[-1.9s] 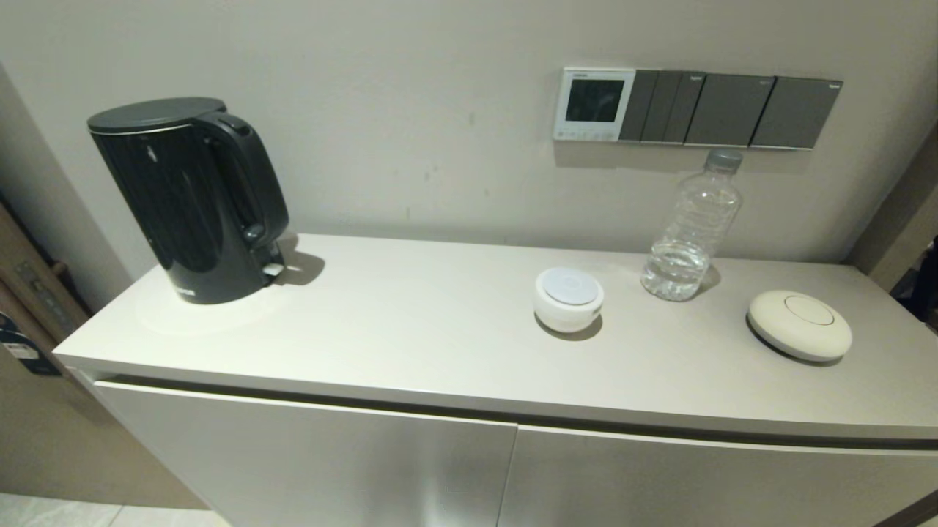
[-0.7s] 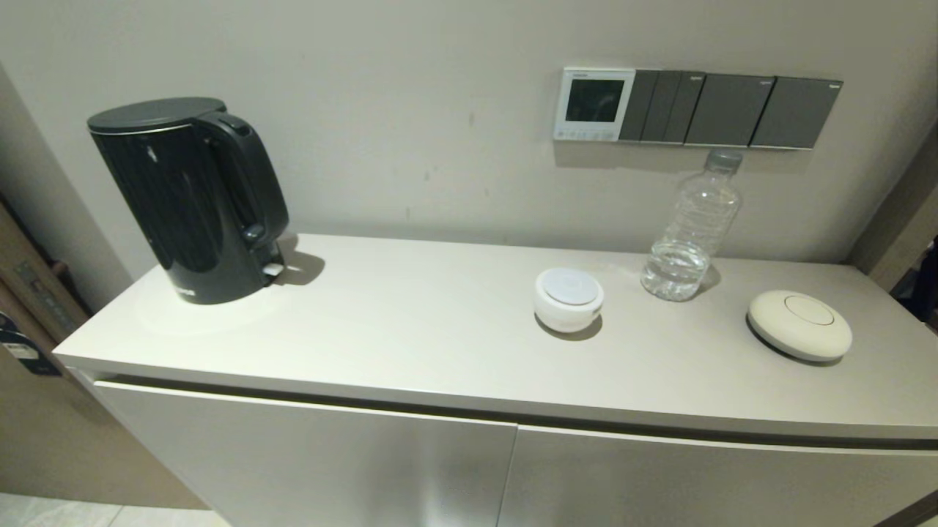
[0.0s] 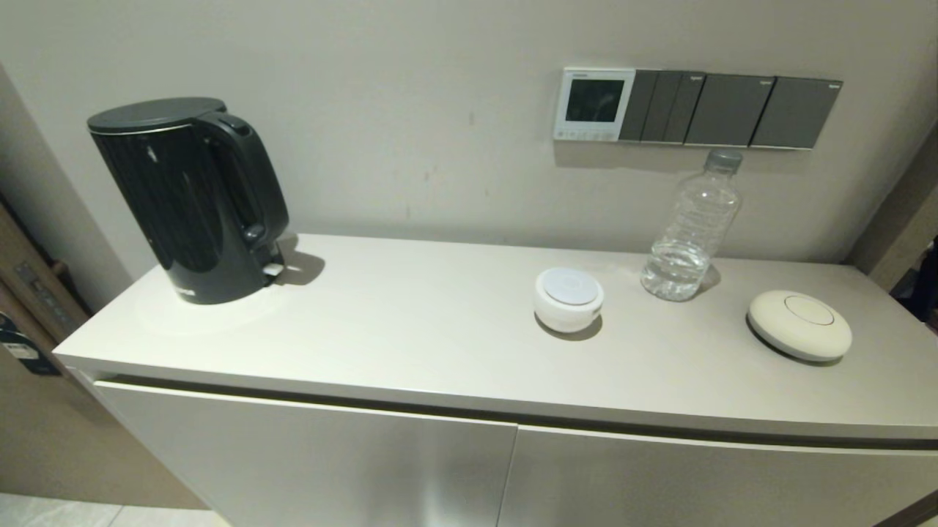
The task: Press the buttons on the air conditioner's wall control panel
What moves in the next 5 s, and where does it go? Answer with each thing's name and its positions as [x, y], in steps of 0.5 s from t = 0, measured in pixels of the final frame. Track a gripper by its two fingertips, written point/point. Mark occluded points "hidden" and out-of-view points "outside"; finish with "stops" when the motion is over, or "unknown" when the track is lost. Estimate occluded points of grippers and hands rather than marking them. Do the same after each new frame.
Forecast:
robot's right gripper: outside outside outside outside outside [778, 10]/[782, 11] [636, 83]/[639, 84] [597, 133]/[600, 133] [598, 141]/[600, 142] [597, 133]/[599, 134] [603, 134]/[606, 134]

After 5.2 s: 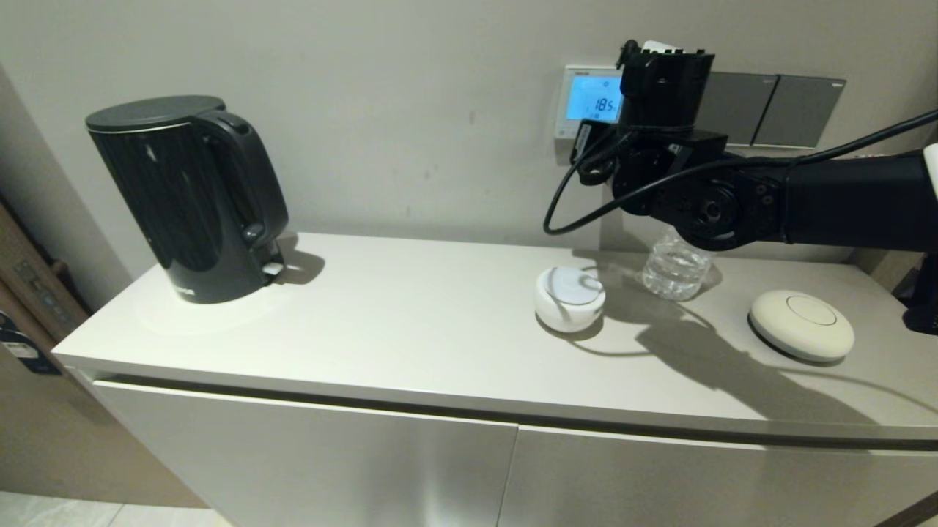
robot's right gripper: [603, 134]/[605, 134] [593, 127]/[595, 128] [581, 125]/[584, 125] [579, 133]/[581, 134] [567, 138]/[569, 138] [561, 131]/[564, 132] [559, 134]/[562, 134] [563, 135]/[565, 136] [559, 137]/[561, 137] [559, 133]/[562, 134] [562, 130]/[564, 130]

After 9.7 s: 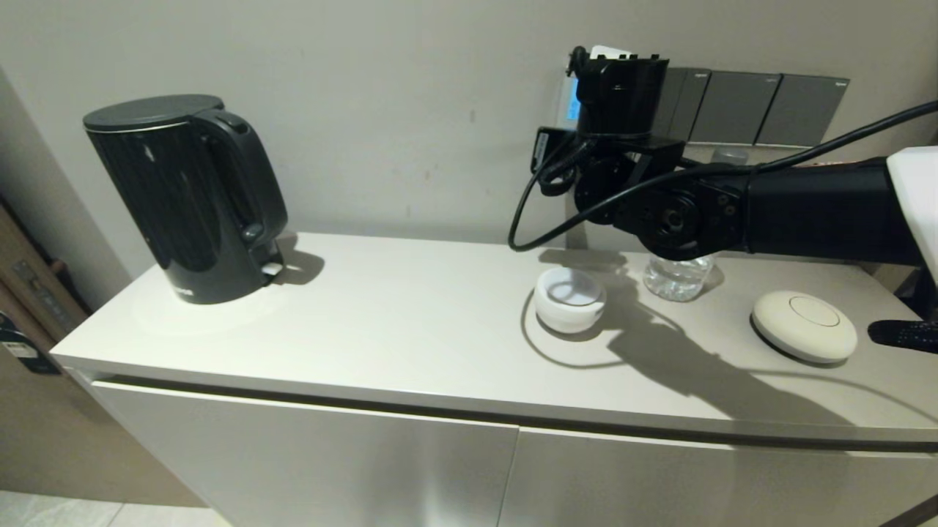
robot's right gripper: [559, 137]/[562, 138] [582, 130]/[584, 130] [708, 72]/[711, 72] outside outside outside outside outside [936, 512]/outside outside outside

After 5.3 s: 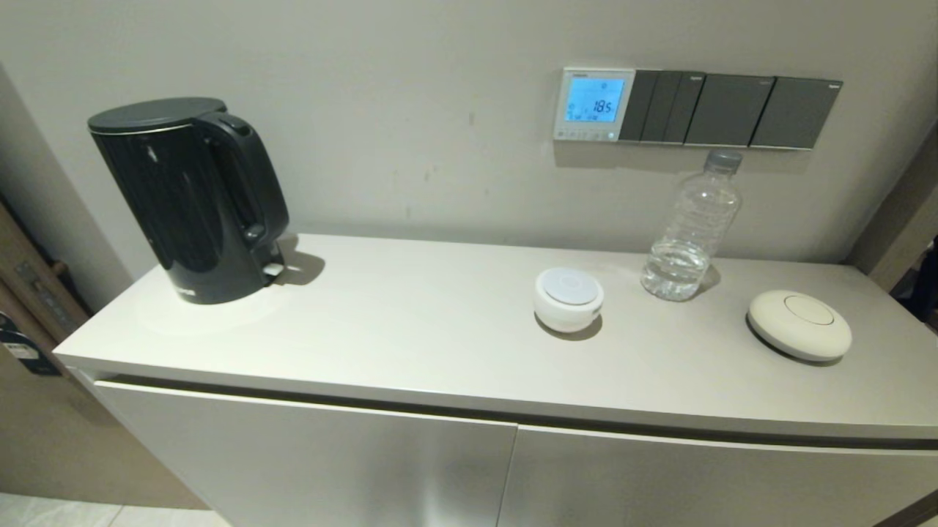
robot's right gripper: outside outside outside outside outside outside [760, 82]/[763, 83] [650, 118]/[653, 118] [611, 144]/[614, 144] [605, 151]/[607, 151] [619, 144]/[622, 144]

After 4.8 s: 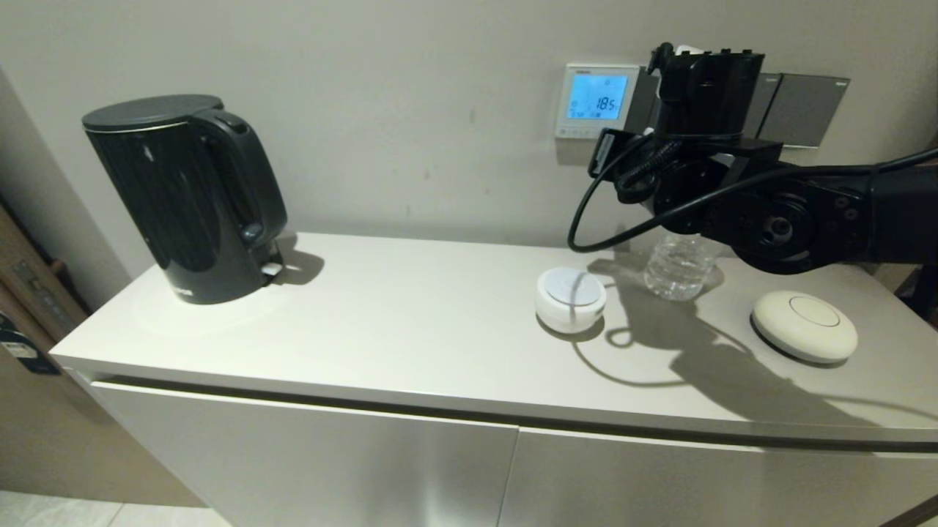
robot's right gripper: [614, 146]/[617, 146] [616, 138]/[618, 138] [608, 139]/[611, 140] [604, 136]/[606, 136] [600, 140]/[602, 140] [595, 140]/[597, 140] [586, 171]/[589, 172] [698, 105]/[702, 105] outside outside outside

